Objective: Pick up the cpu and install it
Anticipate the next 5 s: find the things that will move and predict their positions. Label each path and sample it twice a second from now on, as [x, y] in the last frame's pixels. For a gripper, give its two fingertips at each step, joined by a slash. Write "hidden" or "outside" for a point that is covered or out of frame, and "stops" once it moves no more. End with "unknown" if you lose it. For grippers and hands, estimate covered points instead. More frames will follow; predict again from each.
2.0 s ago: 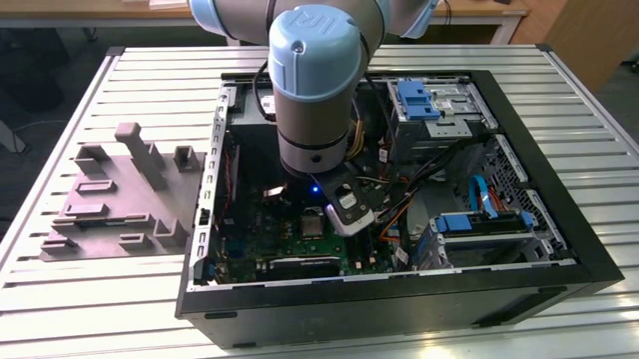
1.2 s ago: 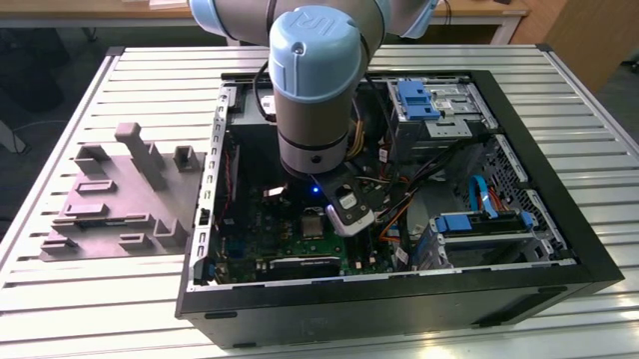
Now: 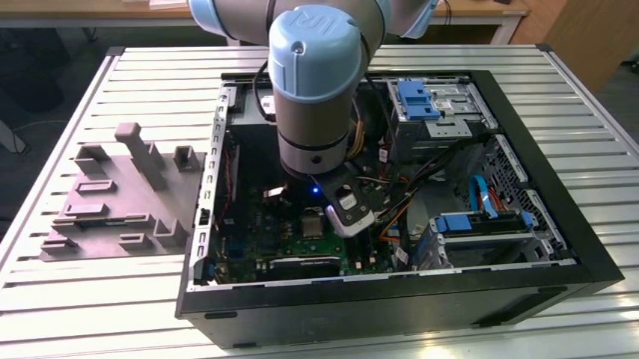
gripper: [328, 228]/[304, 230] [328, 229]/[304, 231] [327, 229]/[304, 231] [328, 229]/[304, 231] [330, 229]/[304, 232] [331, 228]/[303, 230] [328, 223]/[305, 225] [322, 223]/[311, 224] [317, 223]/[316, 223] stops

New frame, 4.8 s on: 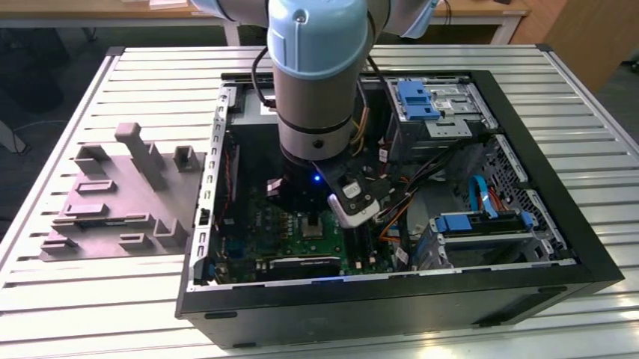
gripper: [317, 223]/[316, 223] [317, 223]/[316, 223] [317, 222]/[316, 222] [317, 215]/[316, 215] [317, 206]/[316, 206] stops

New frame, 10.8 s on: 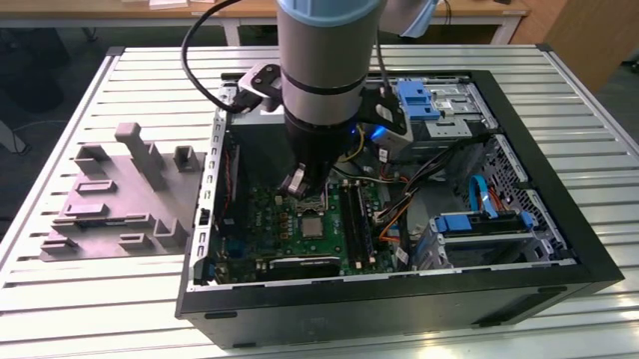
gripper: [319, 192]/[319, 192] [328, 186]/[328, 187] [337, 187]/[337, 187] [337, 184]/[337, 185] [337, 184]/[337, 185] [337, 184]/[337, 185] [337, 184]/[337, 185] [337, 183]/[337, 183] [338, 183]/[338, 183] [338, 179]/[338, 179] [338, 176]/[338, 176]

